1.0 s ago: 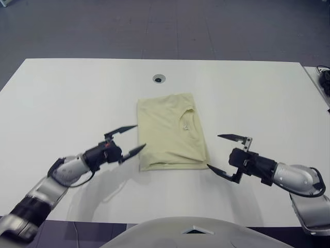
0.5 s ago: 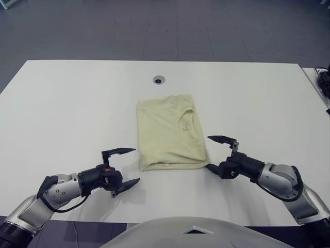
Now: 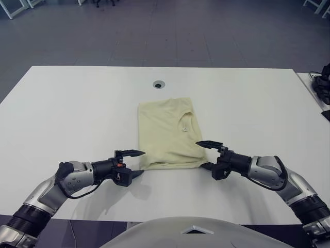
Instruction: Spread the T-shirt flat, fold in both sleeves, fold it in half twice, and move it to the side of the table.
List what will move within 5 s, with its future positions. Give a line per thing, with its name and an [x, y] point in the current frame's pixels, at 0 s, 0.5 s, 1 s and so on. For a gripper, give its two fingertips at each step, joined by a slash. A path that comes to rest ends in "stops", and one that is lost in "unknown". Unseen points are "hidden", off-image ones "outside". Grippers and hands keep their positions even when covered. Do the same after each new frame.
pale yellow T-shirt: [172, 134] [172, 135] [173, 139] [176, 157] [176, 155] [175, 149] [175, 144] [176, 141] [176, 141] [246, 113] [275, 110]
left gripper: [145, 153]/[144, 171] [147, 159]/[145, 167] [145, 163]/[144, 168] [138, 181]/[137, 187] [137, 158]/[138, 165] [138, 133]/[140, 139] [144, 121]/[145, 128] [137, 96]/[145, 109] [112, 66]/[133, 85] [112, 63]/[136, 83] [118, 66]/[144, 85]
right gripper: [195, 143]/[200, 165] [195, 153]/[199, 164] [201, 161]/[201, 167] [211, 165]/[207, 175] [205, 144]/[201, 151] [199, 123]/[194, 129] [199, 121]/[194, 126] [208, 100]/[202, 104] [184, 120]/[181, 122] [249, 101]/[245, 103] [303, 73]/[279, 70]

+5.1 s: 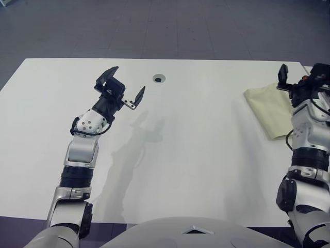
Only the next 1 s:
left gripper: [119, 67]/[145, 86] [112, 73]/[136, 77] [124, 79]/[131, 80]
right gripper: [312, 67]/[284, 64] [247, 79]/[224, 83] [237, 81]/[232, 83]

